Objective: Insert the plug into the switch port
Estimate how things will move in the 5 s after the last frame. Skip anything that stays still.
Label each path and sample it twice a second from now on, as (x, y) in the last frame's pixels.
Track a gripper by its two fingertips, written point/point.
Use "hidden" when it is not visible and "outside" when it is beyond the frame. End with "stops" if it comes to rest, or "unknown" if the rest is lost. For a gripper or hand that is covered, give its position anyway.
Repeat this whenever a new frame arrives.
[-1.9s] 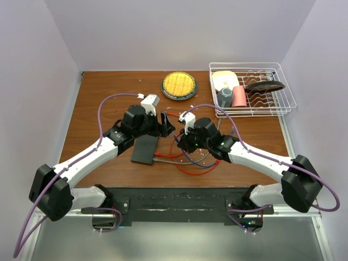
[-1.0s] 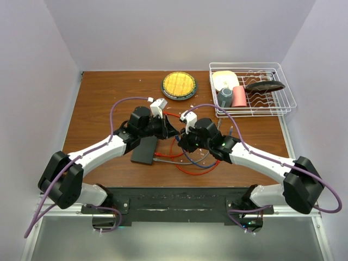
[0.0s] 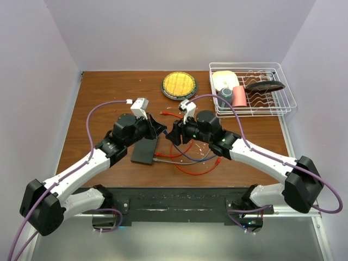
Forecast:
blue cable: (207, 159) (207, 159) (207, 159) (206, 160) (208, 161) (214, 163) (215, 165) (216, 161) (215, 158) (211, 158) (206, 157)
robot's left gripper: (165, 126)/(165, 126) (165, 126)/(165, 126) (165, 126)/(165, 126) (165, 126)/(165, 126) (151, 128)/(166, 128) (137, 128)/(155, 127) (134, 133)/(152, 133) (133, 134)/(151, 134) (132, 136)/(150, 136) (128, 136)/(145, 134) (135, 139)/(149, 137)
robot's right gripper: (166, 136)/(173, 131) (165, 135)/(172, 130) (165, 136)/(170, 132) (167, 135)/(167, 135) (171, 135)/(171, 135) (181, 136)/(182, 136) (183, 139)/(183, 139) (190, 132)/(190, 132) (182, 133)/(182, 133) (175, 140)/(175, 139) (170, 145)/(171, 145)

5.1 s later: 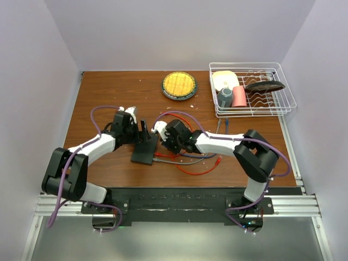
blue cable: (204, 157) (200, 158) (200, 158) (200, 158) (200, 159) (200, 159) (199, 159) (199, 160) stops
robot's left gripper: (135, 139)/(149, 137) (135, 141)/(149, 139) (135, 143)/(149, 141) (136, 143)/(149, 141) (136, 143)/(150, 141) (137, 142)/(150, 140) (137, 141)/(151, 140) (141, 139)/(152, 138) (143, 138)/(152, 138) stops
robot's right gripper: (169, 148)/(169, 148) (165, 151)/(165, 151) stops

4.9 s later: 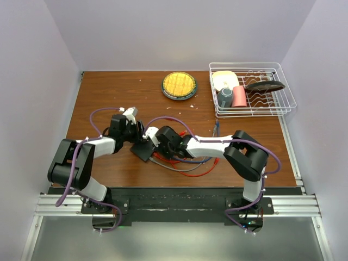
blue cable: (198, 162) (198, 162) (198, 161) (200, 160) (201, 160) (202, 159) (202, 159) (202, 159) (202, 159) (202, 158) (202, 156)
red cable: (180, 172) (180, 172) (180, 172) (180, 172) (180, 172) (180, 172) (180, 172) (180, 172) (180, 172) (180, 163) (179, 134)
grey cable: (197, 166) (197, 166) (198, 167) (200, 166) (201, 166) (202, 165) (202, 165) (202, 165) (202, 165) (202, 164) (201, 159)
robot's left gripper: (144, 137)/(151, 137) (145, 138)/(152, 138) (142, 141)/(149, 140) (138, 145)/(149, 142) (137, 143)/(151, 140) (138, 127)/(153, 125) (147, 114)/(161, 115) (165, 126)/(176, 130) (170, 135)/(178, 140) (177, 134)/(177, 134) (170, 99)/(170, 99)
robot's right gripper: (163, 152)/(163, 152) (163, 151)/(163, 151) (163, 152)/(163, 151) (162, 152)/(163, 150) (155, 144)/(158, 139) (171, 122)/(187, 113) (186, 117)/(205, 113) (192, 118)/(211, 117) (195, 120)/(213, 119) (197, 122)/(215, 120) (200, 120)/(219, 118)

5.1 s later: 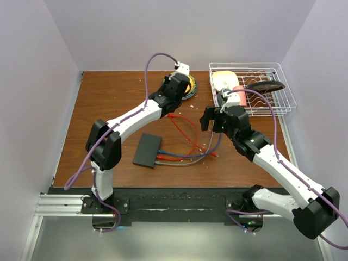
black network switch: (147, 151) (139, 147) stops
red cable: (178, 128) (139, 104) (146, 116) (184, 126) (171, 148) (189, 155) (186, 156) (187, 154) (192, 152) (199, 156) (205, 160)
red cable: (196, 142) (179, 134) (183, 133) stops
grey cable: (201, 158) (181, 137) (187, 136) stops
robot's left gripper: (164, 87)/(164, 87) (133, 59)/(133, 59) (141, 75)/(141, 75) (168, 83)/(168, 83) (177, 111)/(177, 111) (179, 109)/(179, 109) (179, 108)/(179, 108) (180, 107)/(181, 107) (163, 95)/(179, 109) (171, 99)/(177, 116) (174, 108)/(172, 124)
robot's right gripper: (201, 119)/(220, 118) (201, 115)/(221, 114) (199, 116)/(218, 113) (197, 111)/(214, 103) (185, 108)/(200, 99) (181, 110)/(190, 101) (179, 103)/(182, 99) (178, 102)/(179, 102) (175, 108)/(176, 106) (175, 126)/(175, 124) (178, 131)/(177, 129)

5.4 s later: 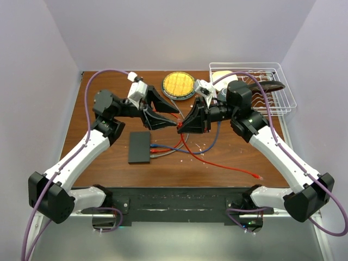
red cable: (209, 163) (209, 151) (197, 131) (182, 120) (175, 125) (170, 129) (169, 131) (176, 131) (206, 120) (203, 140) (201, 148)
robot's left gripper: (179, 111)/(177, 123) (183, 120)/(183, 120) (178, 99)/(178, 100) (156, 85)/(156, 84) (153, 93)/(153, 93) (153, 93)/(154, 93) (154, 93)/(154, 93) (141, 97)/(159, 90) (137, 100)/(155, 95) (126, 131)/(142, 124) (126, 139)/(141, 133)
robot's right gripper: (177, 130)/(177, 128) (178, 129)/(177, 127) (182, 118)/(191, 104) (173, 105)/(188, 95) (158, 105)/(168, 98) (154, 104)/(162, 98) (157, 102)/(157, 102) (163, 102)/(163, 102) (193, 90)/(193, 90) (182, 133)/(182, 133) (176, 137)/(176, 136)

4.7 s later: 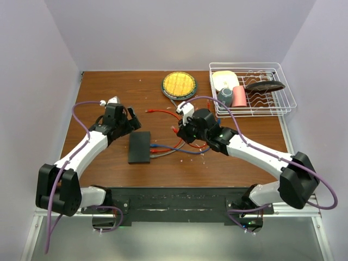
black network switch: (139, 147) (142, 147) (146, 147) (151, 148) (151, 148) (151, 148) (151, 148) (151, 148) (150, 147) (150, 146) (151, 144)
blue cable: (198, 153) (200, 154) (203, 157) (205, 160) stops
red cable: (183, 133) (186, 135) (191, 139) (197, 143) stops
grey cable: (187, 136) (190, 139) (194, 144) (199, 148) stops
robot's left gripper: (123, 132)/(139, 124) (130, 138)/(144, 133) (143, 135)/(155, 132) (145, 135)/(158, 132) (146, 134)/(158, 131) (147, 134)/(159, 131) (147, 133)/(159, 131) (147, 133)/(159, 131) (147, 133)/(159, 130) (148, 132)/(159, 130) (151, 130)/(159, 129)
robot's right gripper: (178, 134)/(178, 134) (175, 136)/(175, 136) (174, 139)/(174, 138) (175, 141)/(175, 140) (174, 142)/(174, 141) (173, 144)/(173, 144) stops

